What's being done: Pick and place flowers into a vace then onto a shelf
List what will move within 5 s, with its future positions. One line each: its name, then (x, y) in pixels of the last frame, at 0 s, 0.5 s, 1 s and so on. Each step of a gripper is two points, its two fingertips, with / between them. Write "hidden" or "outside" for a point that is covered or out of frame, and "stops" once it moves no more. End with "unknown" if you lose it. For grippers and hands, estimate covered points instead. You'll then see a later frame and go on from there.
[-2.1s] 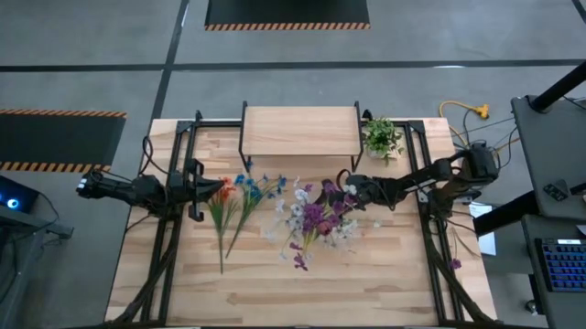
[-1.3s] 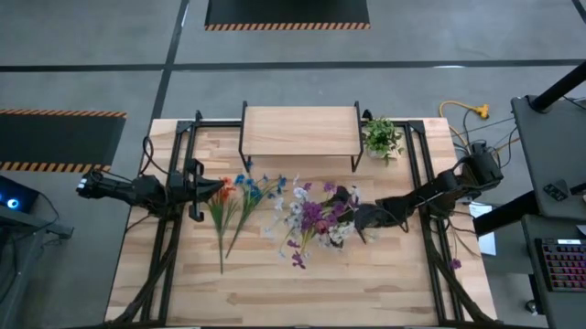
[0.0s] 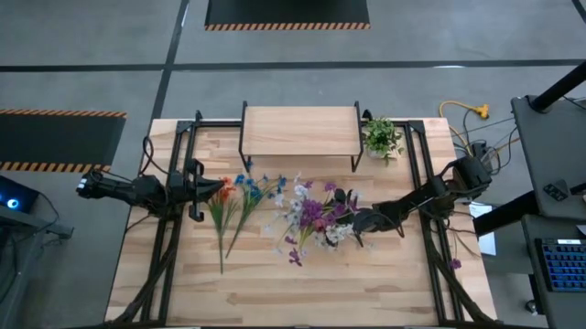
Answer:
vase with purple and white flowers: (314, 217) (317, 221) (331, 217) (343, 215) (344, 219) (343, 224) stops
robot's right gripper: (308, 222)/(311, 209) (308, 224)/(309, 214) (309, 232)/(305, 223) (327, 233)/(319, 226) (328, 233)/(320, 227) (330, 235)/(320, 226) (328, 233)/(314, 219) (340, 230)/(327, 216) (349, 221)/(341, 205) (357, 205)/(356, 191) (366, 194)/(366, 182)

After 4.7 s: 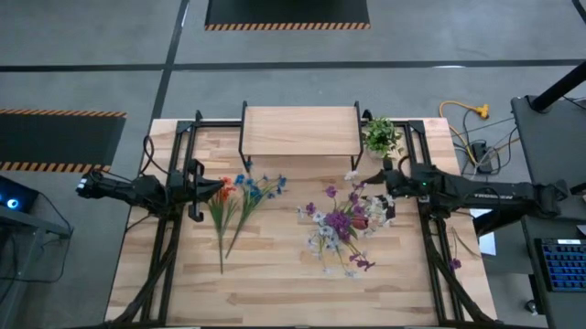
robot's left gripper: (224, 184)/(224, 184) (224, 184)/(224, 184) (224, 183)/(224, 183) (231, 173)/(231, 185) (247, 171)/(253, 180) (241, 186)/(251, 189) (227, 207)/(239, 210) (222, 222)/(234, 226) (220, 233)/(232, 236) (217, 232)/(229, 233) (222, 229)/(235, 230)
robot's right gripper: (360, 197)/(360, 184) (369, 188)/(370, 177) (369, 188)/(370, 177) (367, 190)/(368, 179) stops

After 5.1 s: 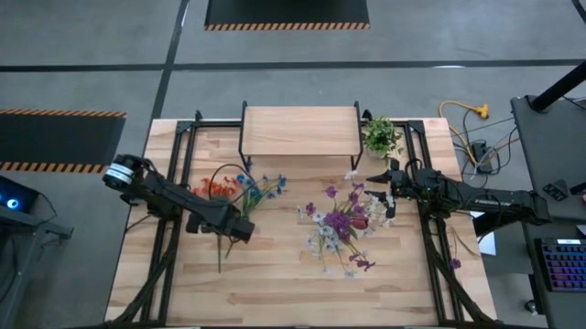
orange flower bunch: (219, 208) (219, 208) (217, 206) (217, 200) (244, 173) (268, 162) (284, 168) (295, 175) (300, 178) stops
robot's left gripper: (221, 229)/(234, 230) (219, 229)/(231, 230) (219, 228)/(224, 229) (217, 225)/(217, 225) (239, 200)/(239, 200) (270, 182)/(270, 182) (292, 186)/(292, 186) (304, 192)/(304, 192) (309, 199)/(309, 199) stops

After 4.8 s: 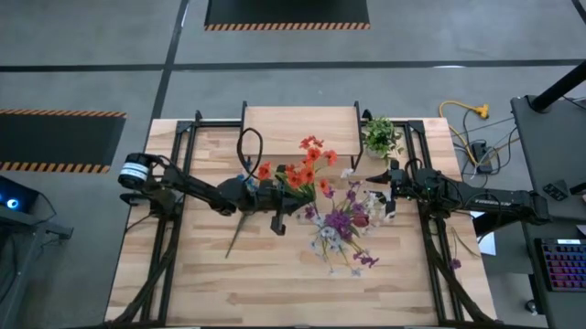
orange flower bunch: (301, 175) (308, 181) (315, 187) (322, 194) (324, 199) (326, 205) (328, 210) (322, 208) (314, 207) stops
robot's left gripper: (312, 196)/(311, 196) (315, 199)/(315, 199) (319, 204)/(319, 204) (322, 212)/(322, 212) (322, 215)/(322, 215) (322, 221)/(322, 221) (322, 223)/(321, 223) (322, 218)/(320, 227) (317, 213)/(314, 228) (311, 211)/(307, 227) (289, 208)/(285, 223)

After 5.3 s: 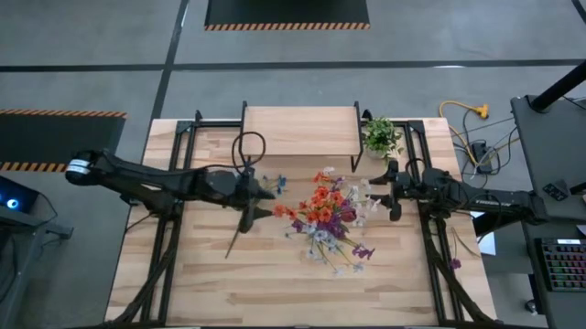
blue flower bunch: (251, 201) (251, 201) (251, 201) (251, 201) (252, 202) (255, 204) (262, 191) (275, 177) (285, 180) (290, 188) (296, 196)
robot's left gripper: (277, 198)/(277, 212) (265, 195)/(270, 205) (255, 209)/(264, 215) (251, 211)/(262, 218) (249, 217)/(258, 223) (250, 219)/(250, 219) (251, 207)/(251, 207) (276, 191)/(276, 191) (291, 188)/(291, 188) (300, 195)/(300, 195) (303, 205)/(303, 205)

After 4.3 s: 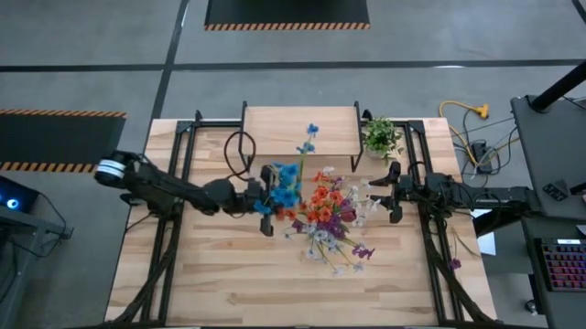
blue flower bunch: (287, 186) (293, 193) (299, 200) (305, 206) (309, 210) (312, 214) stops
robot's left gripper: (299, 196)/(299, 196) (300, 202)/(300, 202) (309, 208)/(309, 208) (312, 215)/(312, 215) (316, 223)/(316, 223) (316, 225)/(316, 225) (316, 217)/(315, 227) (310, 212)/(308, 228) (288, 203)/(284, 220) (253, 186)/(252, 201) (240, 192)/(240, 194)

